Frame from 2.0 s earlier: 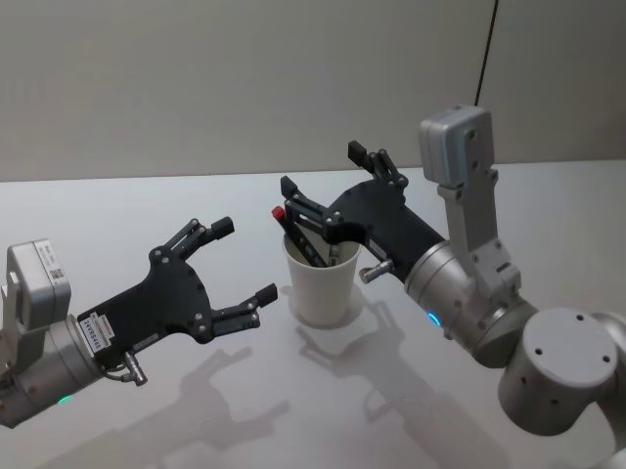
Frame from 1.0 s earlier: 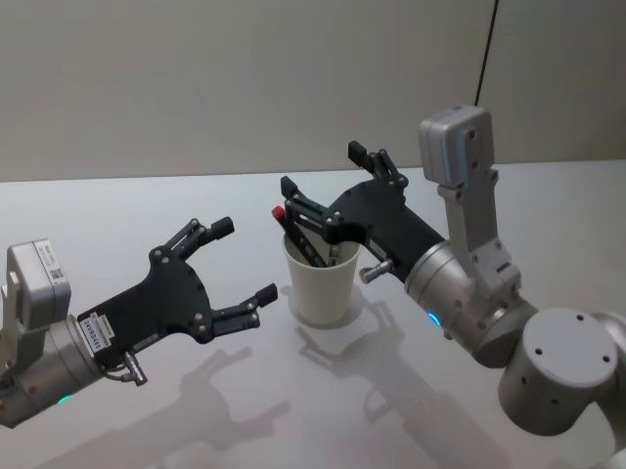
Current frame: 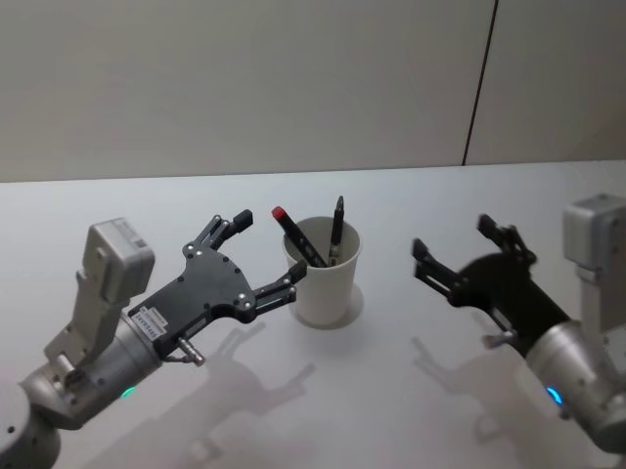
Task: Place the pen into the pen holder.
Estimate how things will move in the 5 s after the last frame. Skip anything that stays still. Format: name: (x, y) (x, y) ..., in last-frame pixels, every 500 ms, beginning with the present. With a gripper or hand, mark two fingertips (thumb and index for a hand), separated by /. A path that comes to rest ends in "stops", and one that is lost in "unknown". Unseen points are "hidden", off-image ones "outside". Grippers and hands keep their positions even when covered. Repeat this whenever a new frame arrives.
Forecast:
left gripper: (249, 216)/(304, 267) (257, 216)/(316, 259) (259, 218)/(322, 253) stops
right gripper: (418, 243)/(483, 220) (474, 271)/(541, 251) (481, 275)/(549, 255) stops

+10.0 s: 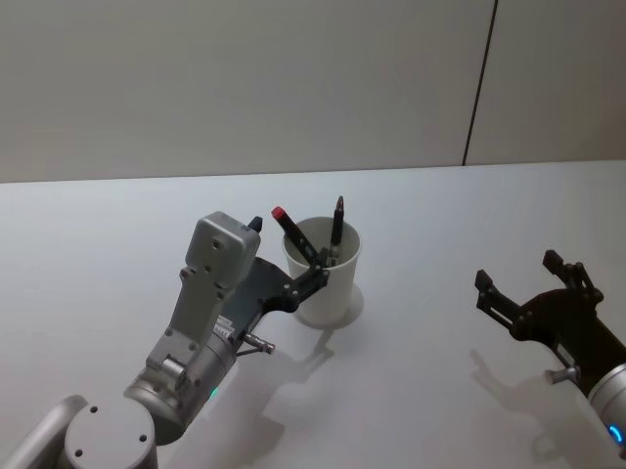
black marker with red ends: (312, 255) (312, 255) (331, 117) (440, 316) (433, 349) stops
black ballpoint pen: (334, 252) (334, 252) (318, 250) (318, 250) (319, 250) (322, 250) hidden hidden hidden hidden (249, 359)
human hand: outside (287, 216)/(285, 200) (335, 50)/(340, 55) (420, 260)/(432, 257) (390, 250)/(404, 249) (331, 204)/(346, 204) (250, 256)/(268, 253) (190, 293)/(210, 288) (209, 271)/(227, 262) (229, 248)/(244, 237) (240, 241)/(254, 228)

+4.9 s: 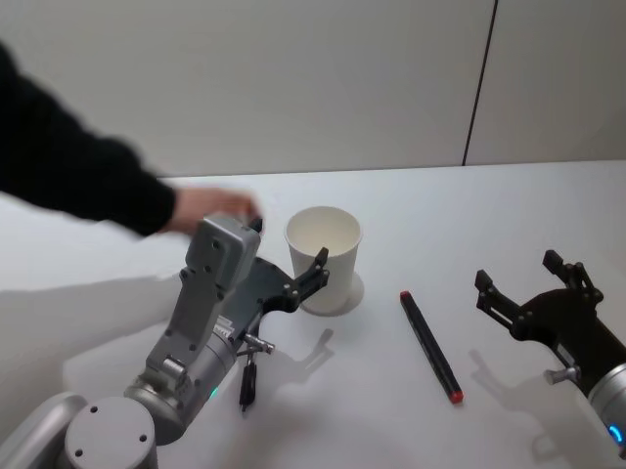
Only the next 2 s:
black ballpoint pen: (251, 359) (238, 359) (230, 359) stops
human hand: (245, 230)/(258, 216) (221, 288)/(235, 278) (207, 322)/(221, 315) outside outside

